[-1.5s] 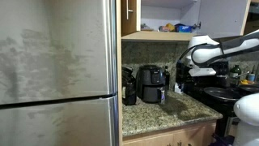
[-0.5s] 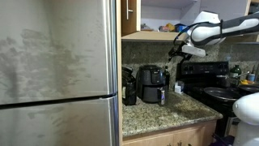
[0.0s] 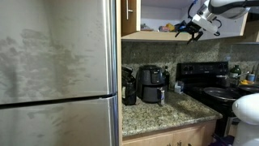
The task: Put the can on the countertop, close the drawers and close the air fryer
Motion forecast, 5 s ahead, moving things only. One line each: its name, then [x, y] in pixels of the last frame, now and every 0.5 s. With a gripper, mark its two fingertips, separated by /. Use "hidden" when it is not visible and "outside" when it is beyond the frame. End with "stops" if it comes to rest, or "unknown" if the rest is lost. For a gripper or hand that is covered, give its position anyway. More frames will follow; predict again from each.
gripper: [186, 43]/[176, 37] [184, 44]/[173, 37] [184, 34]/[175, 25] [179, 27]/[173, 17] [176, 22]/[171, 13] [174, 25]/[171, 17] [172, 28]/[169, 20] [168, 31]/[164, 23] [167, 32]/[164, 25] stops

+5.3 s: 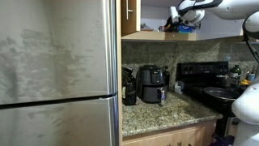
crushed pink soda can: [164, 29] [166, 28] [174, 26] [181, 30] [178, 43] [172, 55] [170, 70] [168, 81] [163, 97] [161, 104] [154, 103]
gripper: [166, 32]/[165, 27] [164, 31]/[164, 28] [176, 26]/[175, 25] [190, 24]/[188, 23] [177, 47]/[175, 47] [175, 52]/[173, 52] [172, 71]/[169, 71] [171, 74]/[169, 74] [164, 96]/[161, 96] [161, 101]/[159, 101] [156, 100]/[154, 99]

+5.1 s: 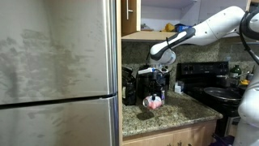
crushed pink soda can: [152, 102] [152, 107] [151, 110] stops
gripper: [153, 99]/[151, 99] [152, 102]/[151, 101] [151, 108]/[150, 107] [151, 108]/[148, 106] [149, 106]/[146, 103] [156, 96]/[150, 93] [157, 89]/[151, 86] [158, 75]/[152, 71] [168, 58]/[163, 51] [170, 50]/[163, 41] [177, 28]/[170, 18]

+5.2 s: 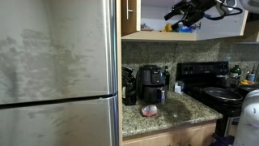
wooden cabinet door: [131, 17] [131, 17] [131, 17] [131, 17] [131, 17] [132, 17] [138, 17] [142, 18] [146, 19] stops
gripper: [172, 28]/[165, 18] [154, 12]/[152, 7] [152, 1]/[151, 3] outside/[146, 3] outside/[142, 1] outside/[141, 4] outside/[156, 1] [170, 6]/[182, 5] [190, 22]/[202, 20] [214, 15]/[231, 10] [232, 3]/outside

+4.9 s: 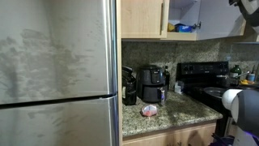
wooden cabinet door: [223, 19] [223, 19] [223, 19] [218, 19] [213, 19] [198, 19] [188, 19] [187, 20] [185, 20] [184, 20] [183, 20]
gripper: [233, 3]/outside [245, 1]/outside [249, 1]/outside [232, 13]/[251, 9] [220, 13]/[237, 10] [183, 15]/[195, 14] [173, 15]/[182, 16] [185, 28]/[187, 32] [192, 38]/[193, 41] [178, 63]/[183, 65] [177, 67]/[182, 69]

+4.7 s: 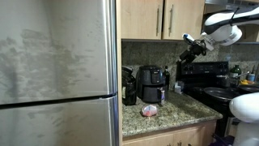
gripper: [178, 64]/[182, 66] [174, 73]/[179, 75] [168, 82]/[174, 84] [168, 95]/[175, 96] [166, 97]/[174, 96] [160, 94]/[168, 93] [161, 95]/[169, 94] [159, 95]/[167, 94] [158, 95]/[165, 94] stops

